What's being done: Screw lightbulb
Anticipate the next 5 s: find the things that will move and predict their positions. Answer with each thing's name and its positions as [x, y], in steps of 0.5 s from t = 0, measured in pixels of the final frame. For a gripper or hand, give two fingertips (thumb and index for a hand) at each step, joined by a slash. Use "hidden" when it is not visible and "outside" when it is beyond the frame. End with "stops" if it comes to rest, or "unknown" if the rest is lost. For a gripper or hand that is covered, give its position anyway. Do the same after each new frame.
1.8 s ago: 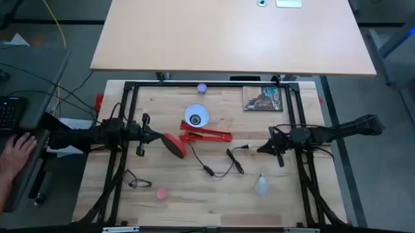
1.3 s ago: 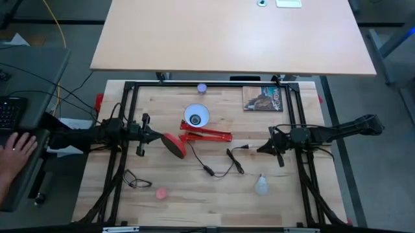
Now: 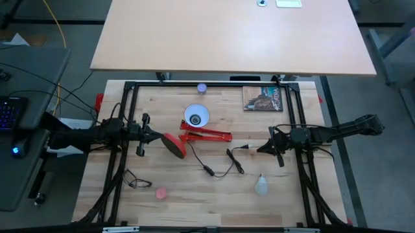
human hand: outside outside outside outside outside outside [5, 151]/[19, 148] [14, 134]/[29, 131] [14, 134]/[30, 131] outside outside

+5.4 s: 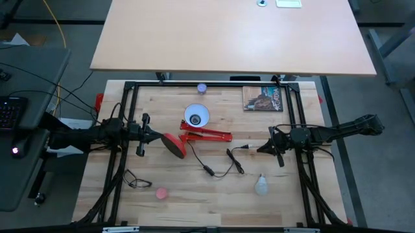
robot's left gripper: [163, 136]/[163, 136] [163, 136]/[163, 136] [163, 136]/[163, 136] [163, 136]/[163, 136] [163, 136]/[163, 136] [163, 136]/[163, 136] [162, 134]/[162, 134] [148, 115]/[148, 116] [174, 121]/[173, 127] [171, 117]/[174, 124] [170, 119]/[173, 127]
robot's right gripper: [257, 151]/[257, 151] [257, 151]/[257, 151] [257, 151]/[257, 151] [257, 151]/[257, 151] [259, 141]/[259, 141] [255, 130]/[255, 130] [248, 125]/[248, 125] [239, 115]/[239, 114] [271, 179]/[278, 171] [261, 185]/[273, 182] [258, 182]/[270, 184]

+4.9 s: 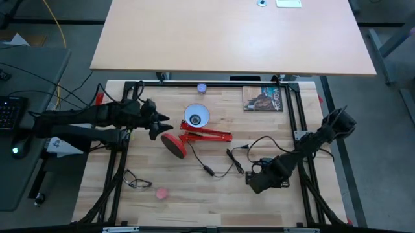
white light bulb: hidden [261, 186] [246, 166] [234, 151] [230, 147] [229, 151] [229, 153] stops
robot's left gripper: [170, 119]/[173, 127] [168, 120]/[172, 128] [173, 115]/[176, 126] [196, 114]/[193, 128] [220, 126]/[215, 142] [218, 134]/[211, 151] [222, 137]/[215, 153] [225, 145]/[218, 158] [227, 146]/[220, 160] [229, 146]/[223, 157] [228, 148]/[224, 155]
robot's right gripper: [257, 184]/[269, 185] [254, 183]/[265, 184] [250, 177]/[258, 176] [223, 144]/[223, 145] [224, 151]/[220, 150] [228, 150]/[222, 150] [226, 155]/[221, 154] stops

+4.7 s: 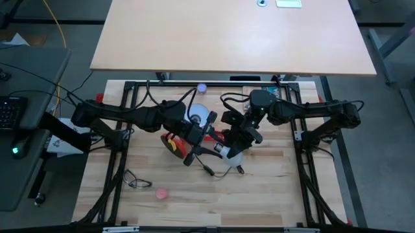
white light bulb: [230, 155] [230, 155] [231, 155] [212, 139] [196, 122] [189, 103] [188, 90] [188, 88] [187, 86] [193, 91] [199, 95]
robot's left gripper: [228, 148]/[224, 155] [228, 148]/[224, 155] [228, 146]/[224, 153] [220, 139]/[217, 146] [188, 115]/[187, 122] [185, 99]/[185, 104] [181, 89]/[181, 93] [181, 89]/[181, 94] [180, 87]/[181, 93] [182, 90]/[182, 97] [192, 91]/[193, 98]
robot's right gripper: [228, 156]/[222, 155] [226, 155]/[221, 155] [228, 155]/[222, 156] [241, 154]/[230, 155] [220, 129]/[219, 127] [208, 119]/[210, 111] [210, 93]/[217, 77] [199, 95]/[203, 80] [200, 99]/[200, 83] [200, 99]/[201, 81] [200, 105]/[199, 87]

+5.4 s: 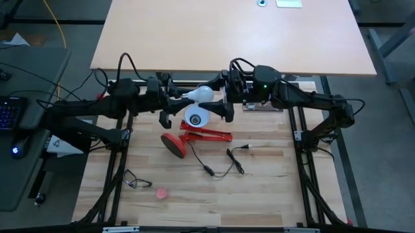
white light bulb: [200, 95] [203, 94] [206, 92] [218, 87] [224, 88] [228, 92] [233, 95] [230, 120] [222, 151] [212, 149] hidden
red desk lamp: [195, 131] [195, 131] [195, 131] [195, 131] [195, 131] [197, 137] [201, 146] [202, 153] [202, 159] stops
robot's left gripper: [194, 92]/[194, 98] [195, 93]/[195, 99] [192, 89]/[192, 99] [176, 93]/[179, 98] [190, 94]/[191, 94] [194, 107]/[194, 107] [204, 124]/[204, 124] [209, 123]/[209, 123] [181, 95]/[181, 95] [167, 134]/[167, 134] [166, 151]/[166, 151]
robot's right gripper: [200, 104]/[199, 88] [198, 105]/[197, 92] [199, 103]/[198, 93] [217, 95]/[218, 84] [220, 97]/[222, 87] [221, 100]/[222, 90] [230, 103]/[232, 93] [234, 110]/[235, 100] [227, 164]/[224, 152] [216, 158]/[214, 146] [216, 151]/[212, 140]

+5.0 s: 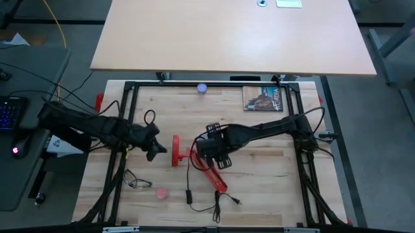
red desk lamp: [202, 159] [203, 159] [206, 156] [206, 155] [206, 153] [206, 150] [206, 145] stops
robot's left gripper: [166, 151]/[166, 151] [173, 156]/[173, 156] [177, 159]/[177, 159] [177, 159]/[177, 159] [179, 155]/[179, 155] [179, 153]/[179, 153] [179, 147]/[179, 147] stops
robot's right gripper: [216, 151]/[212, 140] [217, 155]/[213, 145] [218, 152]/[214, 142] [216, 150]/[214, 140] [212, 149]/[215, 139] [208, 144]/[217, 139] [204, 138]/[214, 139] stops

